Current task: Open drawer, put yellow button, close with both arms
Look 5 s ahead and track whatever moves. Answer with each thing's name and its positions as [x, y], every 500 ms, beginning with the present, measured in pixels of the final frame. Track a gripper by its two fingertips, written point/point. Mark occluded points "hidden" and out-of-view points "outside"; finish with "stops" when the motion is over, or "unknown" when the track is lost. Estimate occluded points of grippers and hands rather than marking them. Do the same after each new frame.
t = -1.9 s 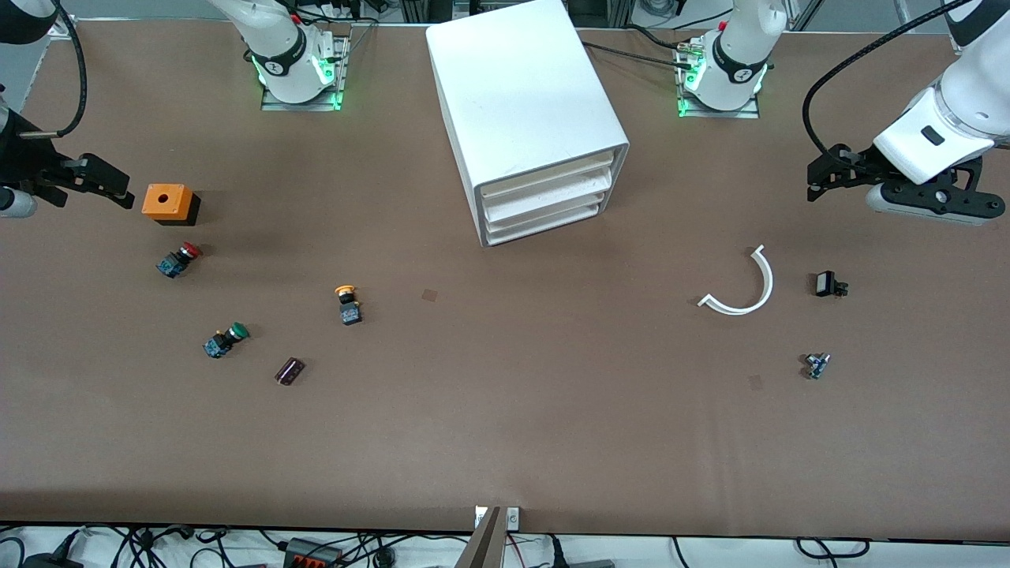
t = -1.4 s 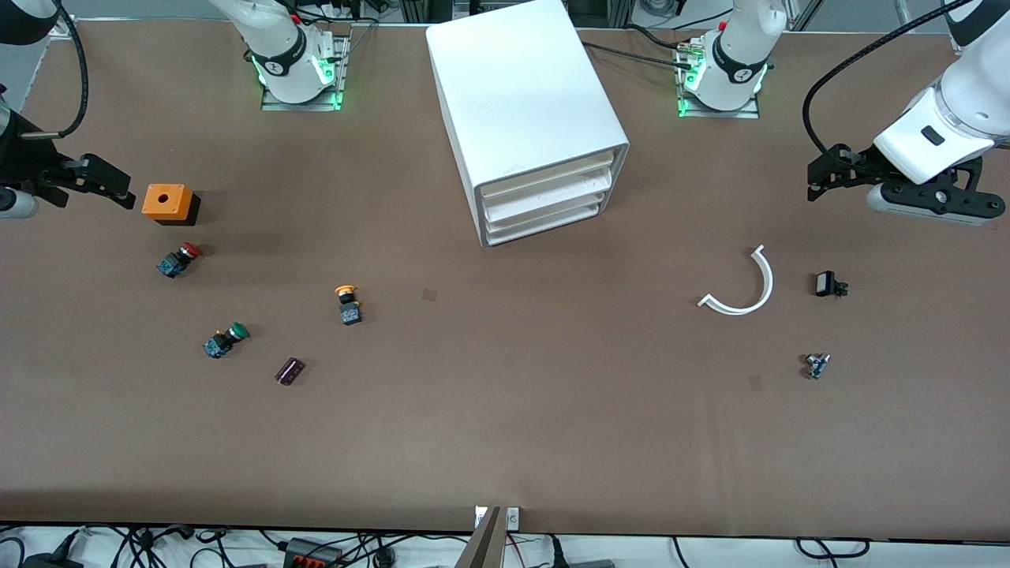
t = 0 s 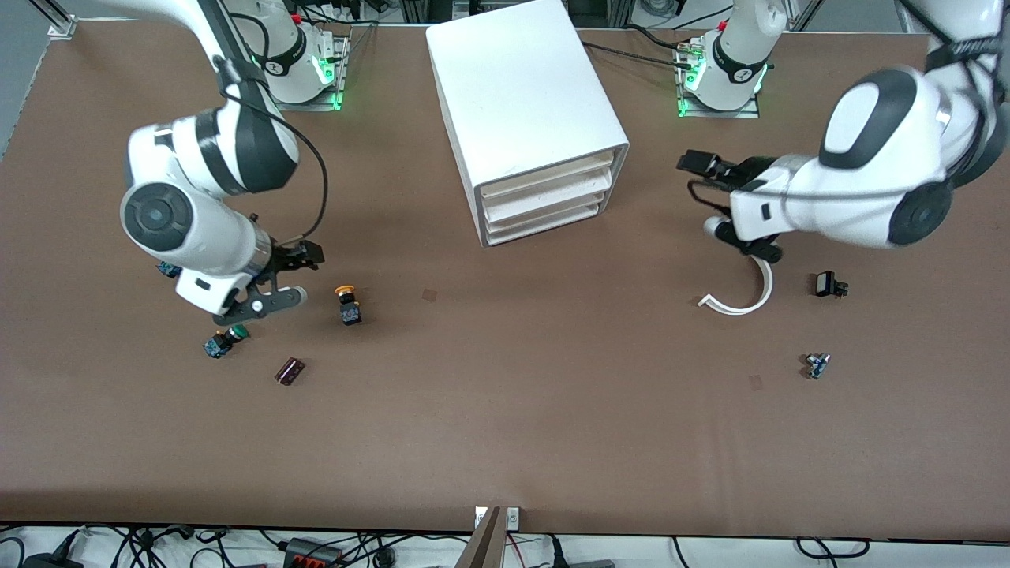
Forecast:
white drawer: [544, 174] [544, 174] [544, 174] [544, 174] [544, 174] [545, 175] [550, 184] [559, 200] stops
robot's left gripper: [679, 163]/[718, 184] [631, 181]/[652, 206] [606, 177]/[614, 199] [588, 168]/[593, 187] [577, 163]/[579, 179] [574, 166]/[574, 170] [585, 188]/[585, 192] [601, 222]/[601, 227] [622, 234]/[631, 253] [661, 230]/[692, 244] [727, 227]/[777, 234]
robot's right gripper: [263, 279]/[312, 266] [307, 302]/[351, 288] [325, 315]/[365, 306] [334, 313]/[367, 306] [339, 317]/[357, 313] [337, 322]/[358, 316] [372, 318]/[395, 311] [441, 286]/[463, 278] [499, 249]/[522, 243] [535, 222]/[557, 217] [543, 217]/[565, 213]

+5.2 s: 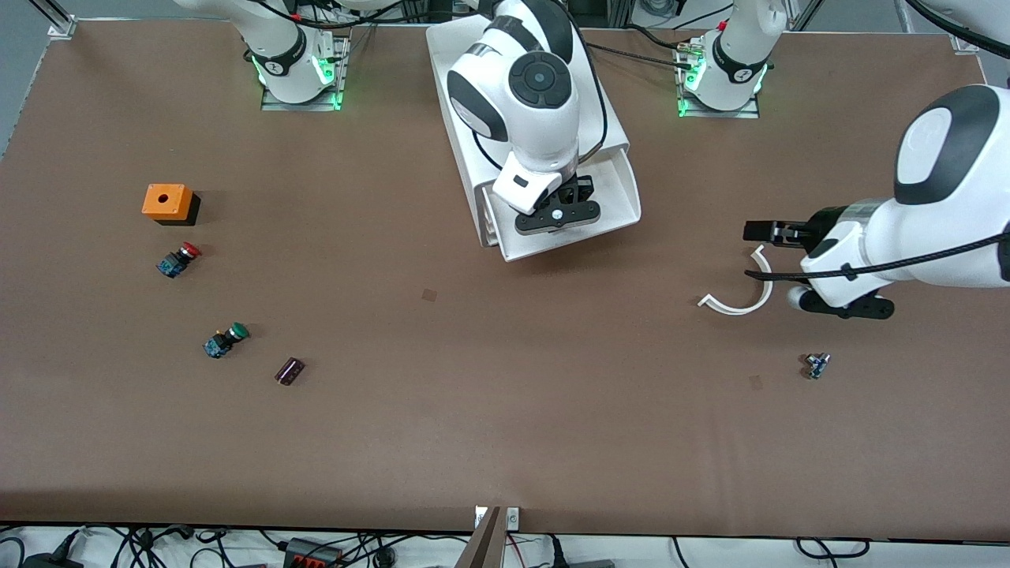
white drawer: [560, 202] [560, 202] [560, 202] [560, 202] [560, 202] [555, 194] [546, 176] stops
robot's left gripper: [745, 232]/[797, 239] [742, 246]/[794, 248] [735, 258]/[787, 250] [646, 277]/[695, 265] [568, 265]/[612, 251] [554, 242]/[598, 229] [532, 203]/[576, 192] [532, 197]/[576, 186] [560, 207]/[608, 196] [700, 246]/[758, 245] [812, 232]/[875, 239]
robot's right gripper: [542, 218]/[563, 215] [536, 214]/[566, 209] [498, 233]/[554, 230] [297, 312]/[354, 315] [155, 304]/[214, 308] [58, 264]/[119, 269] [52, 233]/[118, 235] [66, 212]/[130, 212] stops

